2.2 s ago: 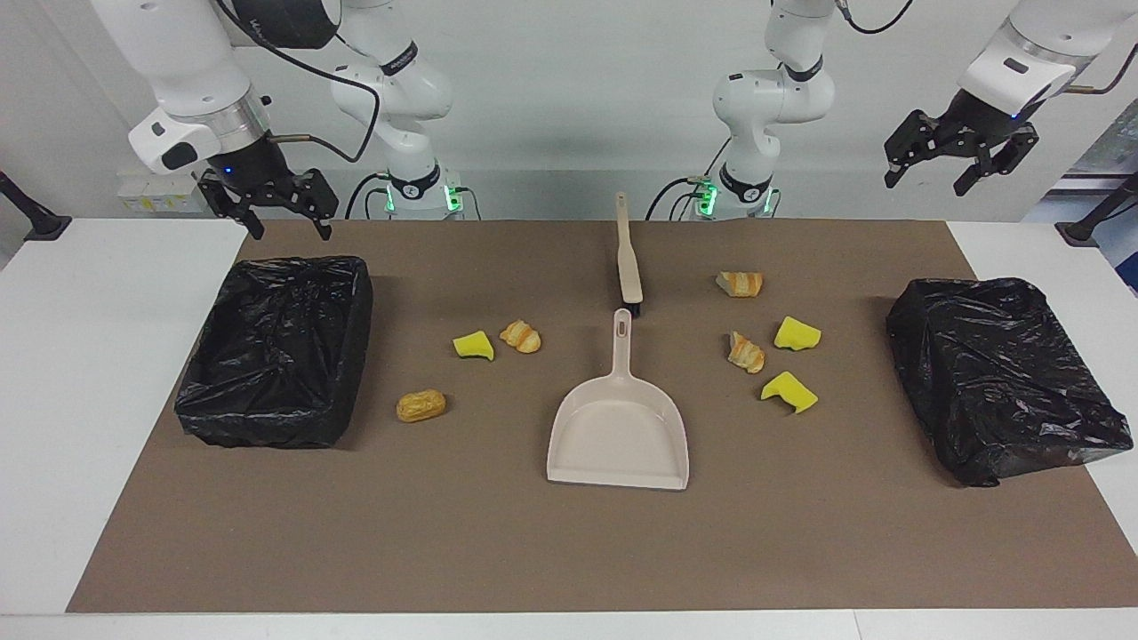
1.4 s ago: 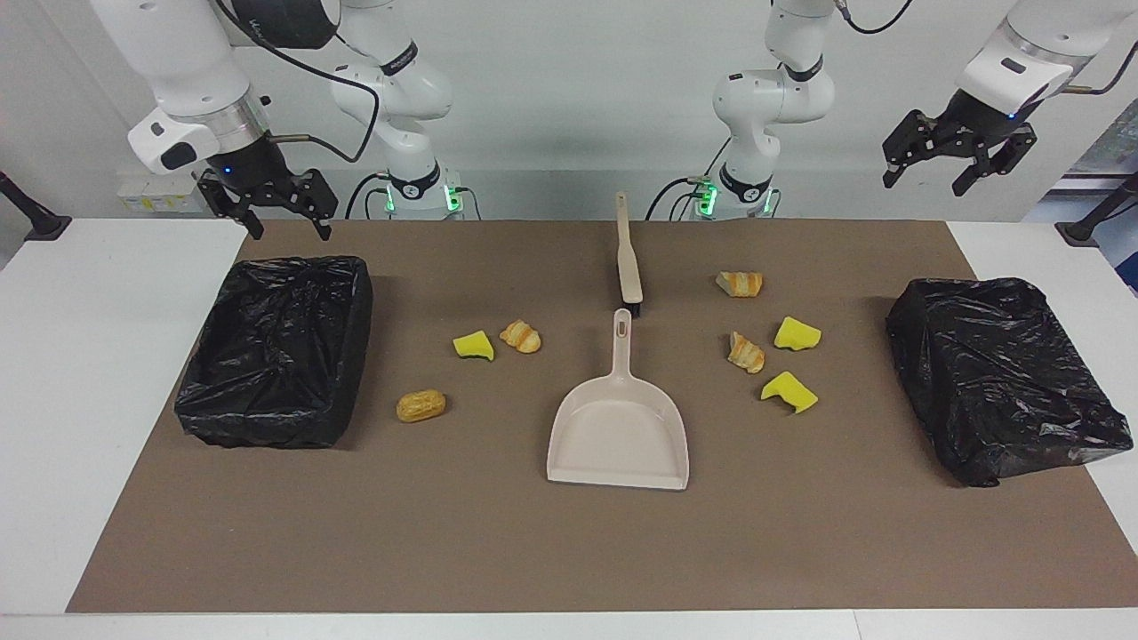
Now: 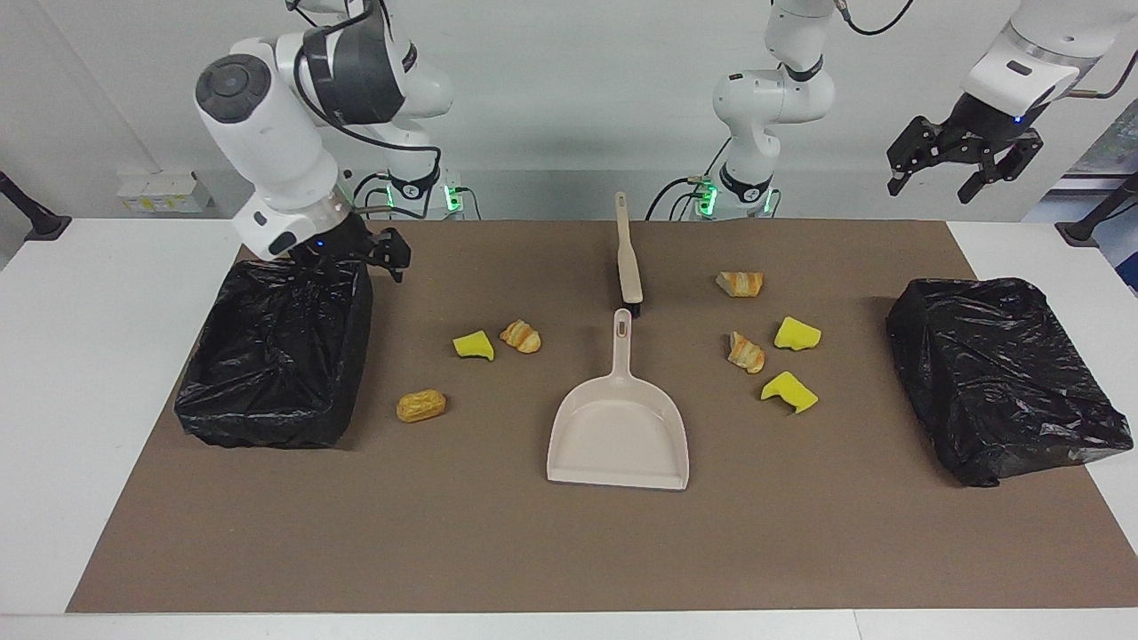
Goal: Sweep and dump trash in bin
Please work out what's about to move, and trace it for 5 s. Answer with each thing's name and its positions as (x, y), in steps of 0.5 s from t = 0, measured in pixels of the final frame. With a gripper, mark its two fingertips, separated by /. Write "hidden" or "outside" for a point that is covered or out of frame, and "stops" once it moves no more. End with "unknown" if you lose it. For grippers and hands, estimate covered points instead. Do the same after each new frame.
beige dustpan: (619, 423) (619, 423) (619, 423) (619, 423) (618, 423) (615, 420) (613, 420) (613, 420) (611, 427) (604, 438) (581, 443)
robot's left gripper: (896, 191)/(961, 198) (896, 191)/(961, 197) (896, 191)/(962, 198) (894, 191)/(959, 198) (877, 187)/(941, 195) (871, 184)/(934, 192) (859, 185)/(921, 193) (833, 188)/(893, 198) (795, 196)/(853, 208) (712, 192)/(764, 202) (645, 197)/(691, 203)
robot's right gripper: (349, 285)/(407, 284) (447, 322)/(502, 326) (511, 344)/(565, 347) (554, 366)/(606, 366) (593, 366)/(637, 362) (601, 364)/(645, 361) (622, 347)/(660, 350) (629, 343)/(655, 345) (613, 348)/(631, 349) (561, 355)/(579, 352) (515, 361)/(531, 351)

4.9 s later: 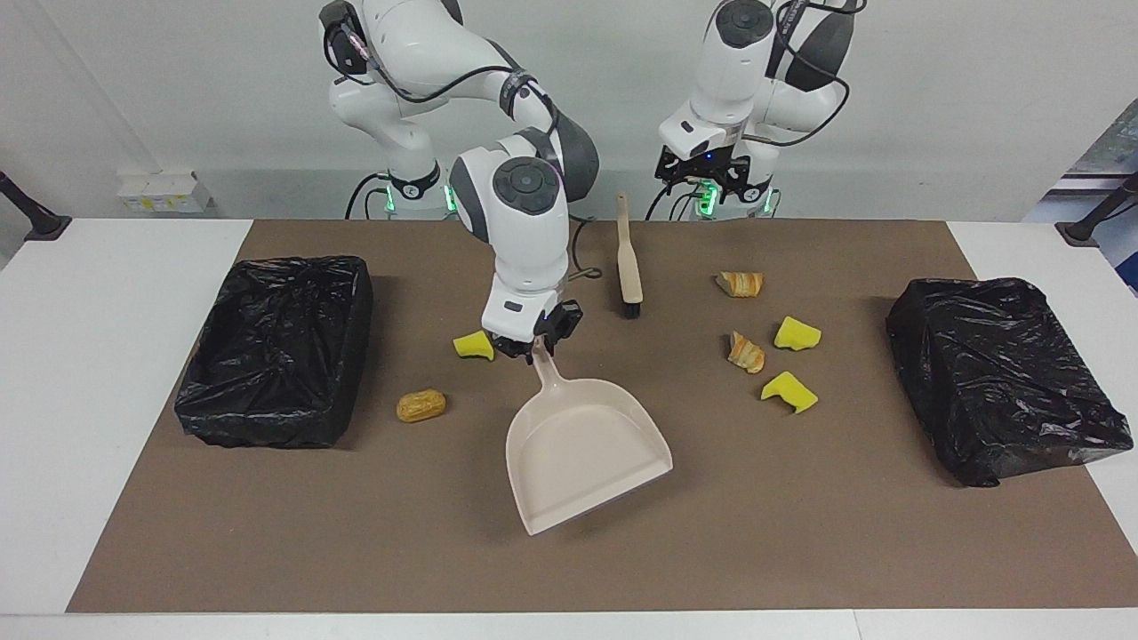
beige dustpan: (581, 443) (577, 426) (565, 378) (558, 364) (556, 361) (565, 359) (565, 357) (559, 347) stops
beige hand brush: (628, 260) (628, 260) (628, 260) (631, 260) (673, 263) (740, 268) (772, 246) (770, 265) (751, 291) (722, 303) (653, 305)
striped croissant piece: (740, 283) (740, 283) (740, 283) (740, 283) (740, 283) (740, 283) (740, 283) (736, 286) (723, 296) (715, 303) (702, 310)
striped croissant piece: (745, 352) (745, 352) (745, 352) (745, 352) (745, 352) (745, 352) (745, 352) (744, 352) (742, 353) (717, 353) (636, 351)
yellow sponge chunk: (797, 332) (797, 332) (797, 332) (797, 332) (797, 332) (797, 332) (797, 332) (792, 340) (780, 361) (764, 374) (727, 386)
robot's left gripper: (652, 195)/(699, 202) (613, 221)/(655, 224) (601, 232)/(637, 232) (613, 234)/(630, 234) (641, 236)/(652, 234) (713, 235)/(724, 230) (742, 219)/(751, 212) (734, 250)/(743, 243) (712, 279)/(722, 273) (667, 282)/(678, 280) (611, 263)/(623, 264)
robot's right gripper: (518, 361)/(535, 352) (488, 360)/(500, 346) (490, 336)/(499, 322) (478, 337)/(485, 322) (469, 340)/(476, 325) (489, 342)/(494, 326) (490, 340)/(493, 326) (486, 332)/(488, 319) stops

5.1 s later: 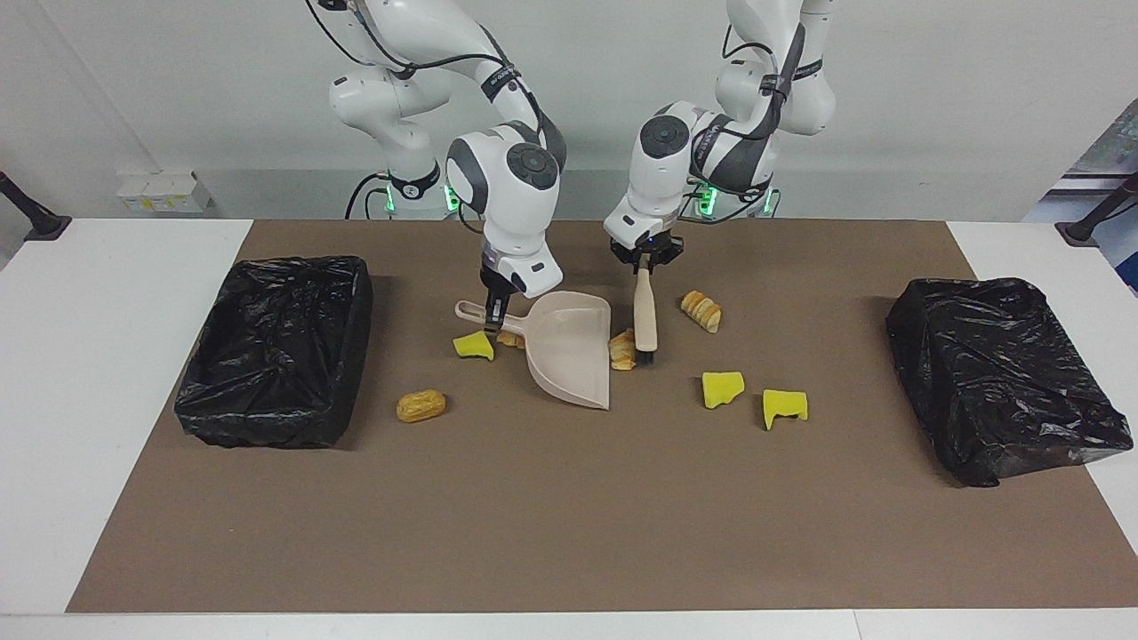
beige hand brush: (644, 306) (647, 281) (713, 267) (732, 274) (664, 293) (604, 295) (622, 304) (707, 340) (790, 372) (814, 375) (775, 362)
striped croissant piece: (701, 311) (701, 311) (701, 311) (701, 311) (644, 319) (603, 322) (606, 324) (619, 329) (624, 332) stops
striped croissant piece: (624, 350) (600, 347) (598, 345) (597, 345) (597, 345) (586, 347) stops
yellow sponge chunk: (722, 388) (722, 388) (722, 388) (722, 388) (722, 388) (722, 388) (722, 388) (722, 388) (722, 388) (722, 388) (690, 382)
notched yellow sponge piece: (784, 405) (784, 405) (784, 405) (784, 405) (784, 405) (784, 405) (784, 405) (784, 405) (784, 405) (784, 405) (740, 393)
robot's left gripper: (605, 260)/(617, 262) (633, 226)/(646, 225) (684, 231)/(695, 227) (693, 259)/(704, 254) (635, 275)/(647, 273) (594, 262)/(606, 263) (600, 260)/(613, 261) (680, 297)/(694, 298) (800, 331)/(814, 331) (813, 331)/(827, 331) (753, 317)/(766, 319)

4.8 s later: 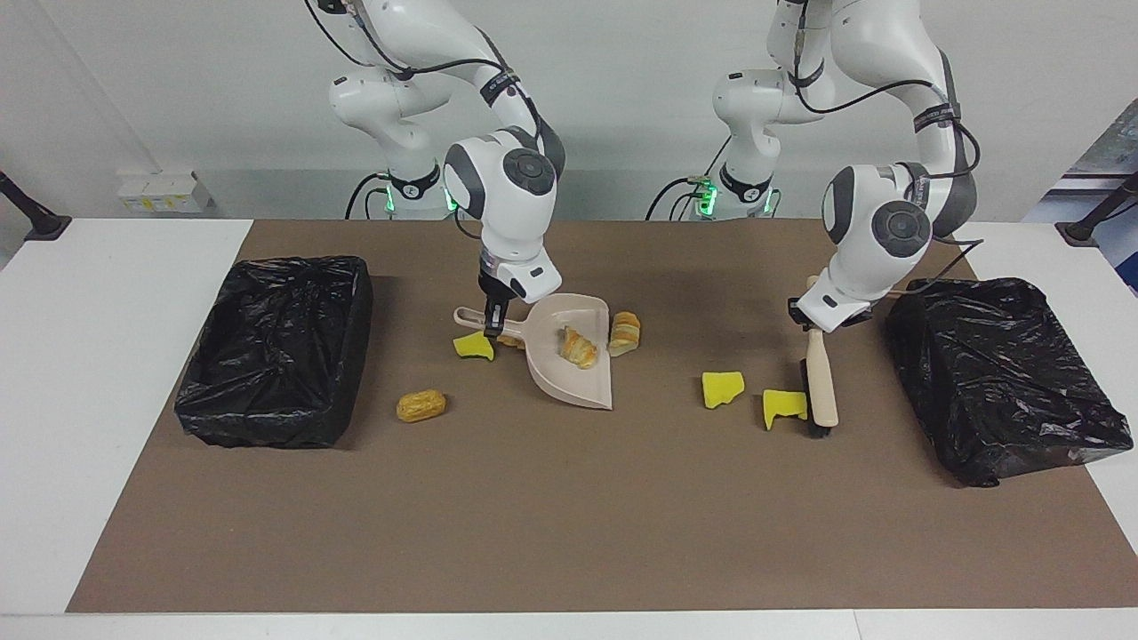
beige dustpan: (560, 345) (569, 352) (576, 356) (584, 360) (577, 361) (567, 361) (496, 344) (439, 328) (358, 303) (224, 263) (235, 277)
beige hand brush: (820, 372) (718, 349) (680, 334) (632, 314) (637, 310) (641, 306) (648, 280) (631, 261) stops
striped croissant piece: (624, 332) (633, 336) (631, 336) (607, 329) (603, 331) (595, 331) (532, 312) (484, 296) (403, 273) (278, 246) (314, 283)
striped croissant piece: (578, 348) (588, 354) (590, 354) (578, 344) (572, 345) (562, 345) (497, 326) (443, 308) (360, 283) (235, 250) (286, 290)
yellow sponge chunk: (722, 388) (648, 375) (615, 375) (575, 380) (566, 383) (553, 385) (480, 371) (419, 355) (328, 331) (198, 290) (250, 322)
notched yellow sponge piece: (784, 405) (684, 377) (645, 370) (592, 360) (582, 362) (569, 363) (498, 346) (440, 328) (352, 303) (228, 271) (279, 319)
robot's left gripper: (785, 323)/(798, 324) (713, 304)/(725, 306) (654, 279)/(666, 282) (624, 271)/(636, 274) (621, 269)/(633, 270) (640, 253)/(652, 253) (632, 243)/(644, 243) (613, 226)/(625, 225) (604, 225)/(615, 224) (606, 227)/(617, 226) (612, 233)/(623, 233)
robot's right gripper: (489, 336)/(490, 322) (497, 344)/(499, 330) (511, 354)/(513, 340) (506, 358)/(507, 344) (499, 363)/(500, 349) (478, 363)/(480, 348) (410, 344)/(412, 328) (314, 304)/(320, 288) (197, 275)/(205, 260) (114, 237)/(122, 221) (118, 245)/(128, 229)

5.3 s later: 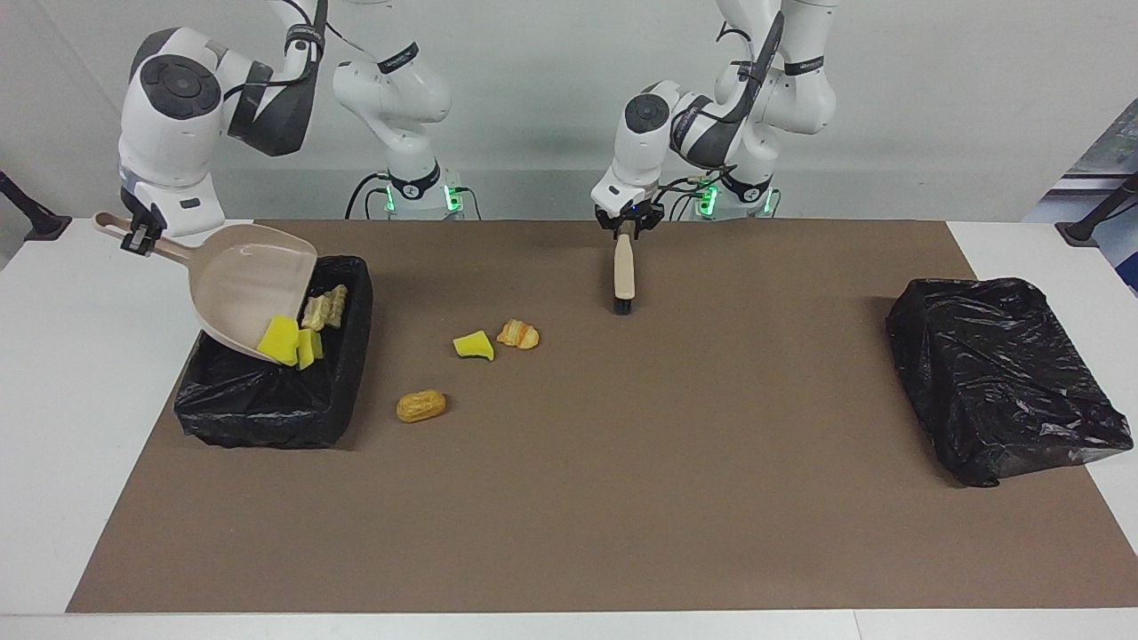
beige dustpan: (242, 284) (233, 277) (202, 255) (307, 295) (383, 326) (439, 355) (533, 405) (580, 433) (608, 441) (634, 421) (644, 404)
robot's left gripper: (613, 237)/(631, 237) (614, 252)/(658, 256) (682, 261)/(733, 272) (766, 253)/(826, 266) (807, 246)/(872, 258) (828, 238)/(895, 250) (837, 231)/(903, 239) (833, 227)/(898, 232) (839, 227)/(902, 230) (856, 228)/(919, 229) (856, 228)/(919, 229)
robot's right gripper: (140, 252)/(148, 236) (101, 239)/(103, 220) (122, 250)/(124, 232) (204, 280)/(211, 264) (325, 299)/(337, 285) (421, 315)/(436, 304) (479, 323)/(497, 318) (564, 353)/(581, 352) (602, 363)/(620, 363) (619, 338)/(636, 337) (612, 329)/(644, 328)

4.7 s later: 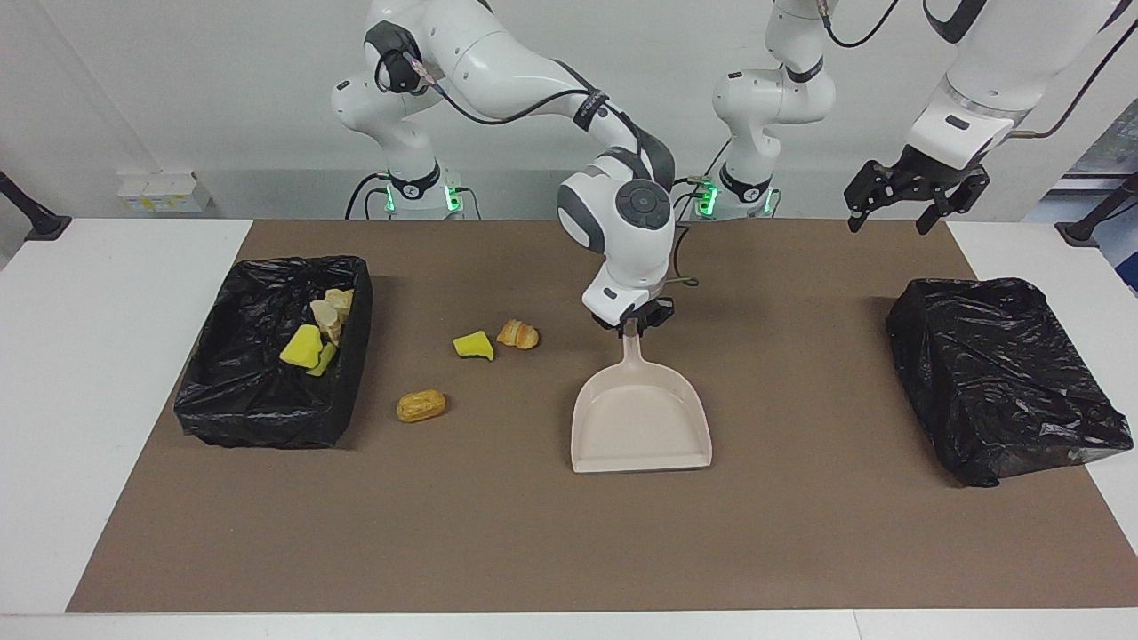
beige hand brush: hidden hidden (622, 260) (622, 260) (622, 260) (620, 260) (613, 260) (580, 264) (492, 276) (404, 341) (381, 373)
robot's left gripper: (856, 228)/(919, 229) (856, 227)/(919, 229) (855, 227)/(919, 229) (827, 215)/(891, 220) (731, 247)/(792, 252) (635, 291)/(686, 293) (611, 317)/(658, 319) (606, 326)/(652, 329) (636, 341)/(652, 342) (659, 347)/(675, 352) (703, 324)/(714, 335)
robot's right gripper: (626, 327)/(643, 326) (587, 318)/(634, 319) (589, 271)/(637, 274) (600, 229)/(642, 231) (599, 219)/(638, 223) (610, 224)/(626, 225) (609, 226)/(620, 228) (566, 220)/(578, 222) (481, 238)/(493, 240) (397, 291)/(411, 292) (378, 338)/(392, 337)

